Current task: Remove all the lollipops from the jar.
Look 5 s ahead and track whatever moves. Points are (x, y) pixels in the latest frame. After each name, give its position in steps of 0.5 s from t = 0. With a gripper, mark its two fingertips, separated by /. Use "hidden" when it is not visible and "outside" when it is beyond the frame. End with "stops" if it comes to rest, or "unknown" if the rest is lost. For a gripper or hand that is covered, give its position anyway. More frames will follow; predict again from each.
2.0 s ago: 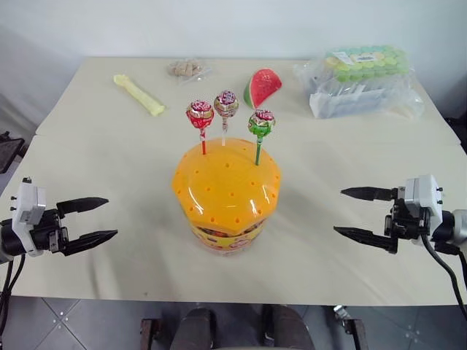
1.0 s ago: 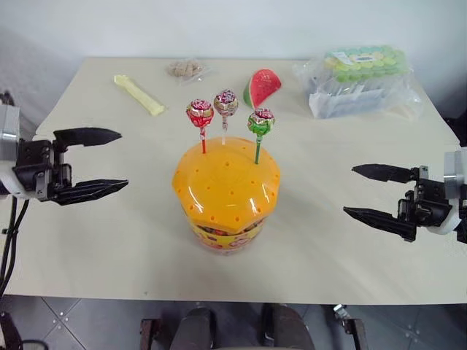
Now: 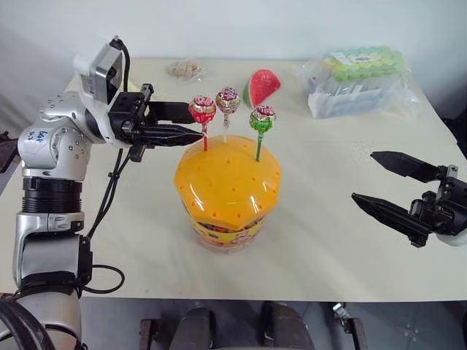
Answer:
red lollipop: (203, 119) (208, 119) (202, 117) (205, 109) (198, 93) (139, 47) (101, 148) (92, 196) (92, 198) hidden hidden
brown lollipop with white stick: (227, 109) (231, 109) (226, 108) (230, 107) (228, 106) (226, 107) (228, 107) (228, 106) (229, 105) (230, 99) (230, 93)
green lollipop: (261, 127) (265, 127) (264, 127) (266, 126) (266, 126) (262, 124) (264, 124) (265, 124) (265, 123) (267, 121) (269, 119)
left gripper: (202, 115)/(204, 136) (205, 120)/(207, 130) (199, 118)/(199, 137) (206, 123)/(202, 140) (210, 110)/(209, 117) (153, 63)/(152, 68) (106, 156)/(103, 166) (92, 172)/(104, 182) (99, 135)/(127, 151) (166, 122)/(179, 140) (232, 110)/(231, 128)
right gripper: (370, 155)/(352, 195) (374, 154)/(354, 194) (376, 152)/(355, 191) (375, 151)/(354, 188) (376, 150)/(355, 187) (379, 148)/(361, 188) (363, 152)/(353, 196) (357, 151)/(347, 193) (362, 146)/(349, 187) (373, 144)/(356, 185) (384, 143)/(363, 183)

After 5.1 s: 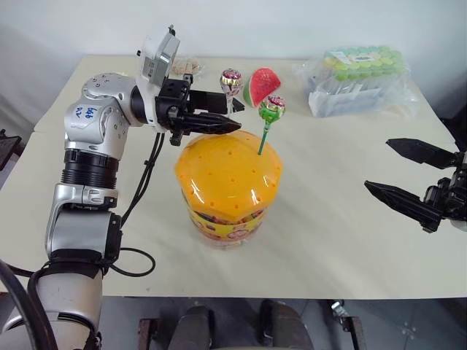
red lollipop: hidden hidden (91, 199) (93, 199) (89, 200) (85, 201) (85, 201) (82, 203) (82, 203) (82, 204) (79, 206)
brown lollipop with white stick: (231, 92) (216, 47) (140, 116) (107, 225) (104, 225) (100, 226) (100, 226) (97, 228) (97, 228) (96, 229) (94, 231)
green lollipop: (269, 118) (256, 121) (256, 120) (258, 120) (254, 120) (250, 120) (250, 120) (247, 120) (252, 74) (326, 49) (393, 182)
left gripper: (245, 107)/(242, 125) (227, 76)/(226, 82) (139, 135)/(139, 139) (103, 226)/(106, 234) (111, 177)/(117, 196) (119, 128)/(127, 158) (131, 128)/(127, 172) (144, 133)/(138, 179) (144, 134)/(138, 180) (143, 132)/(138, 177) (136, 139)/(134, 179)
right gripper: (386, 142)/(364, 183) (387, 137)/(365, 179) (377, 138)/(358, 179) (363, 133)/(349, 172) (354, 130)/(341, 170) (344, 128)/(333, 168) (276, 121)/(272, 166) (231, 122)/(229, 158) (222, 78)/(220, 86) (302, 50)/(300, 57) (380, 182)/(378, 184)

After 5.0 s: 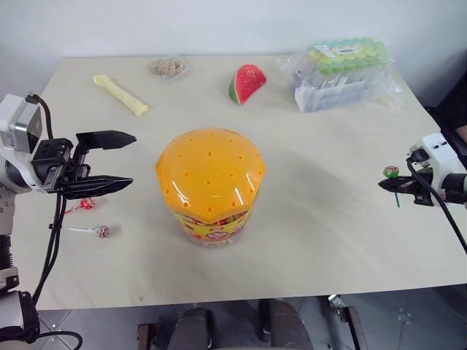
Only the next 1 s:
green lollipop: (393, 182) (353, 181) (344, 188)
left gripper: (136, 139)/(134, 179) (131, 128)/(134, 169) (121, 134)/(126, 172)
right gripper: (380, 182)/(378, 184) (392, 194)/(374, 201) (356, 174)/(340, 200)

